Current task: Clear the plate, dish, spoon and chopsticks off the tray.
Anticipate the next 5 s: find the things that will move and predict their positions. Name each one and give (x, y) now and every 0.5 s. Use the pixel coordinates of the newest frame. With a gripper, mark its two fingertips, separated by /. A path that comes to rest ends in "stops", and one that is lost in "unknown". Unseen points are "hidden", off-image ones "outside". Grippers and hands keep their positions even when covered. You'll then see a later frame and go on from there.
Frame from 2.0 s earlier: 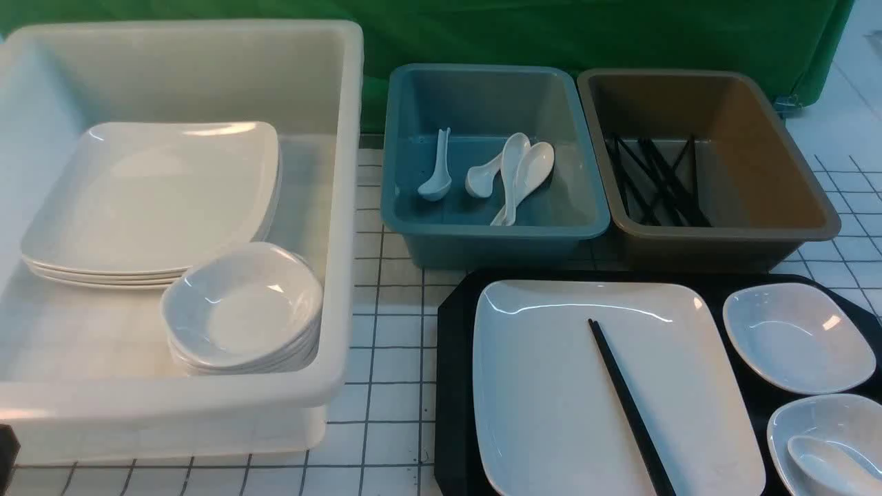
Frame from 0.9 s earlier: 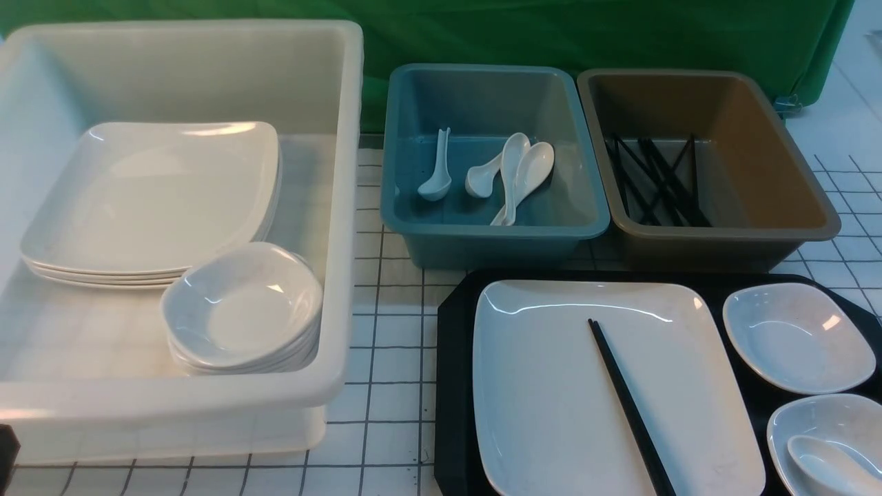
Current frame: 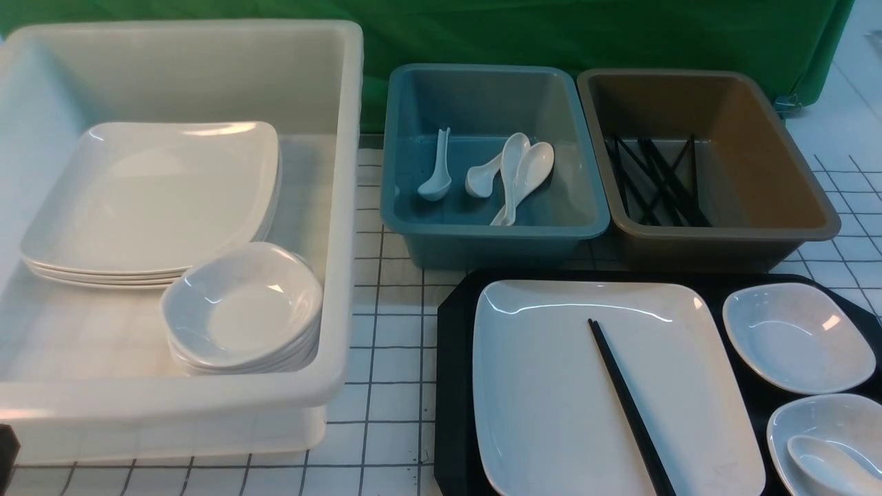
white soup spoon: (835, 466) (835, 466) (835, 466) (835, 466) (841, 460) (832, 457) (723, 324) (614, 190) (536, 130) (511, 168) (511, 168)
robot's right gripper: outside outside outside outside outside outside (794, 262)/(820, 250) (548, 118)/(569, 110) (526, 121)/(553, 111) (641, 73)/(642, 73) (640, 415)/(680, 396)

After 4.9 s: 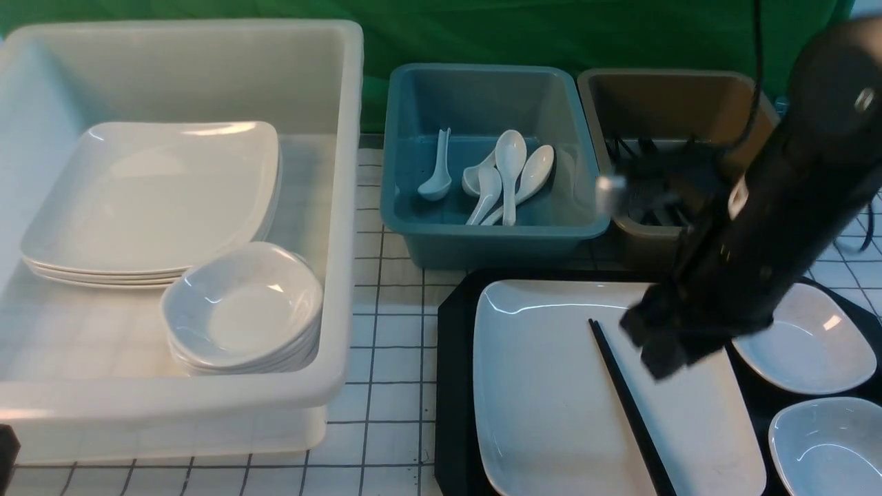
black chopsticks: (634, 412) (635, 411) (643, 383) (666, 250) (689, 117) (648, 182) stops
robot's left gripper: outside/(2, 439) outside/(2, 439) outside/(2, 439) (0, 439)/(3, 439) (0, 439)/(3, 439) (5, 437)/(7, 436) outside outside outside (10, 287)/(12, 286) (17, 295)/(21, 293)
robot's right gripper: (651, 361)/(678, 349) (638, 458)/(679, 444) (661, 466)/(673, 461) (690, 187)/(704, 184) (676, 108)/(690, 108) (701, 113)/(717, 112) outside outside outside outside outside

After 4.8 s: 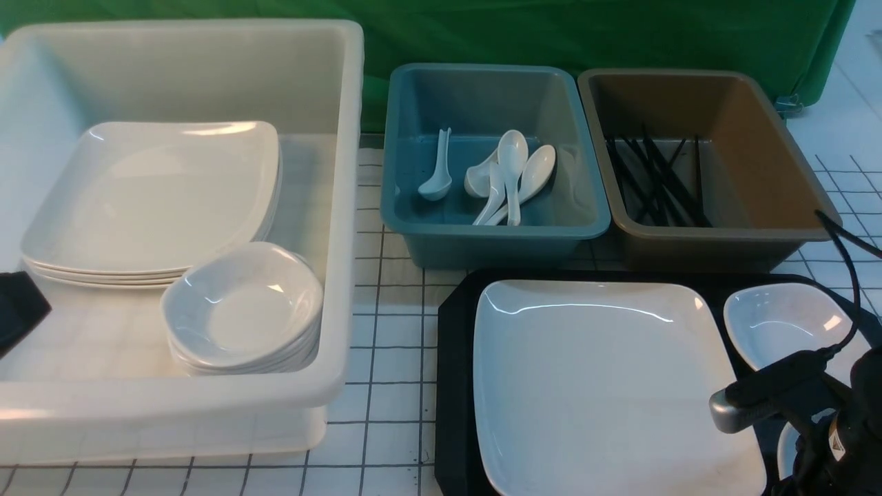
small white dish: (842, 456) (848, 454) (849, 455) (850, 456) (867, 452) (877, 340) (511, 205) (267, 226) (231, 284) (238, 296) (238, 296)
large white square plate: (613, 397) (613, 397) (615, 398) (618, 400) (630, 404) stops
robot's left gripper: (15, 292)/(18, 290) (18, 296)/(22, 295) (20, 298)/(23, 296) (20, 298)/(23, 297) (22, 302)/(26, 301) (23, 303)/(26, 301) (13, 286)/(17, 284) outside outside outside outside
robot's right gripper: outside outside outside outside outside outside (555, 169)/(559, 164) (237, 283)/(239, 277) (239, 326)/(240, 315) (245, 327)/(250, 276) (301, 230)/(310, 180)

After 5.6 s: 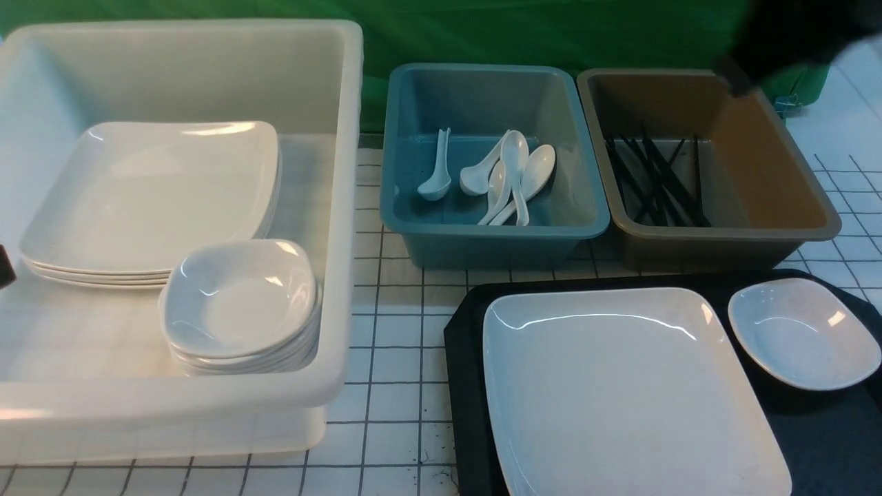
small white dish: (805, 333) (805, 333) (805, 333) (803, 329) (672, 278) (510, 215) (345, 190) (237, 276) (237, 291) stops
robot's left gripper: outside outside outside outside outside outside outside outside outside outside (142, 226)/(146, 224)
robot's right gripper: (765, 68)/(767, 67) (768, 351)/(807, 329) (754, 366)/(786, 342) (766, 368)/(785, 352) (799, 378)/(807, 370) (797, 239)/(802, 236) (306, 242)/(309, 235) (235, 323)/(234, 316) (242, 346)/(236, 300) (302, 234)/(301, 185) outside

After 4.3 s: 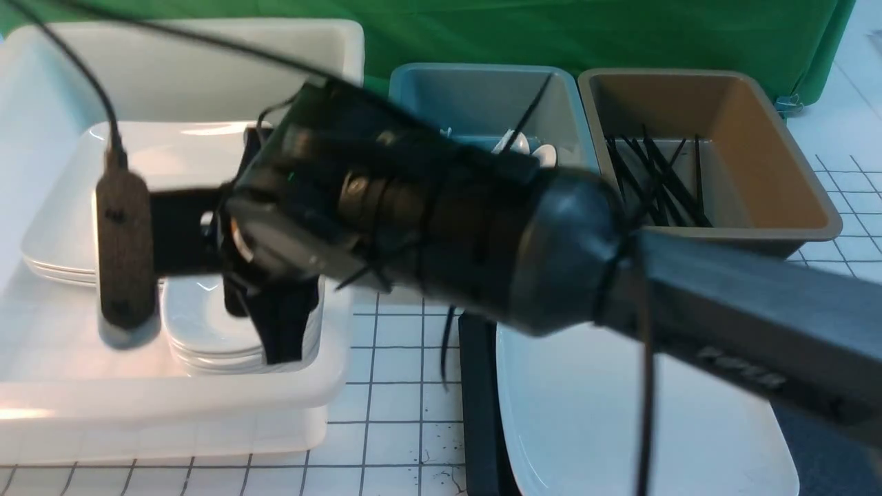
large white square plate: (641, 402) (641, 402) (641, 402) (641, 402) (641, 402) (641, 402) (641, 402) (647, 398) (654, 394) (669, 393) (697, 396)
robot's left gripper: outside (2, 206)/(7, 204) (258, 239)/(261, 238) (482, 404)/(506, 408) outside outside outside (524, 476)/(580, 475) (528, 460)/(584, 460) (537, 461)/(590, 459) (564, 444)/(594, 440)
robot's right gripper: (259, 284)/(255, 233) (458, 83)/(459, 80) outside outside outside stops

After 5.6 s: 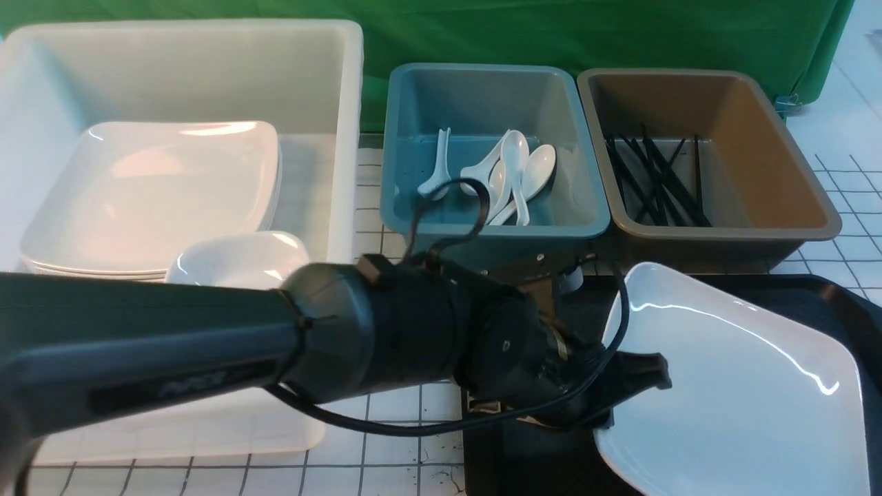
large white square plate: (730, 401) (700, 396) (670, 391) (655, 402) (655, 383) (660, 380) (651, 372) (655, 405) (659, 418) (662, 425) (664, 430)
robot's left gripper: (602, 412)/(605, 411) (584, 304)/(589, 303) (565, 321)/(570, 320) (532, 353)/(535, 354) (549, 309)/(553, 309) (559, 304)/(562, 304) (565, 274)/(569, 275) (542, 328)/(545, 328) (525, 382)/(528, 382) (518, 404)/(522, 406) (518, 408)/(523, 409)
robot's right gripper: outside outside outside outside outside outside outside outside outside outside (871, 478)/outside

